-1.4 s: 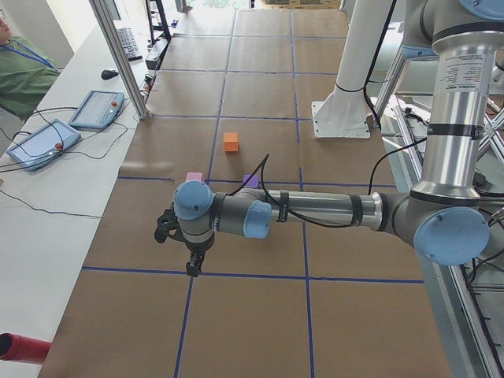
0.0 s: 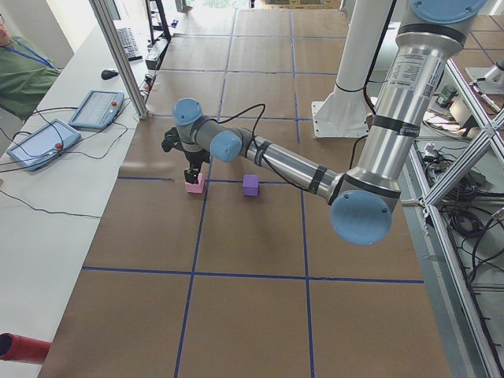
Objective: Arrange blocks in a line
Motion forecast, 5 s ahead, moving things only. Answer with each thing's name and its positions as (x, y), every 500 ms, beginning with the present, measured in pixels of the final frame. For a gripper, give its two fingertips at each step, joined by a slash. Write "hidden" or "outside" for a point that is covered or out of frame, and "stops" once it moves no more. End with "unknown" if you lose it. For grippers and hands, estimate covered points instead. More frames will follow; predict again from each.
orange block: hidden (231, 142) (231, 142) (231, 142) (231, 142) (230, 144) (228, 151) (225, 169) (222, 184) stops
black robot gripper: (191, 183)/(194, 176) (210, 149)/(212, 143) (221, 139)/(222, 133) (224, 143)/(226, 136) (228, 148)/(229, 140) (229, 152)/(230, 143) (227, 158)/(228, 150) (224, 176)/(225, 168) (220, 189)/(220, 181) (212, 187)/(214, 179) (193, 204)/(196, 195)

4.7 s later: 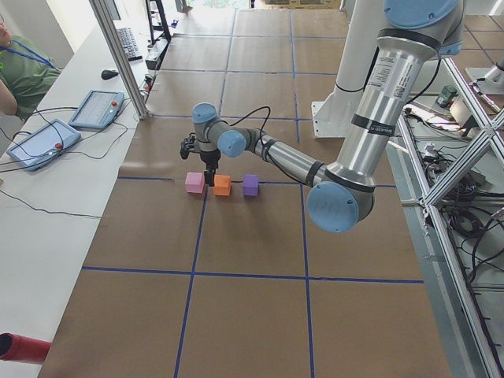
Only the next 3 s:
black robot gripper: (209, 186)/(211, 178) (181, 216)/(185, 207) (185, 241)/(189, 231) (193, 264)/(197, 255) (199, 278)/(202, 269) stops

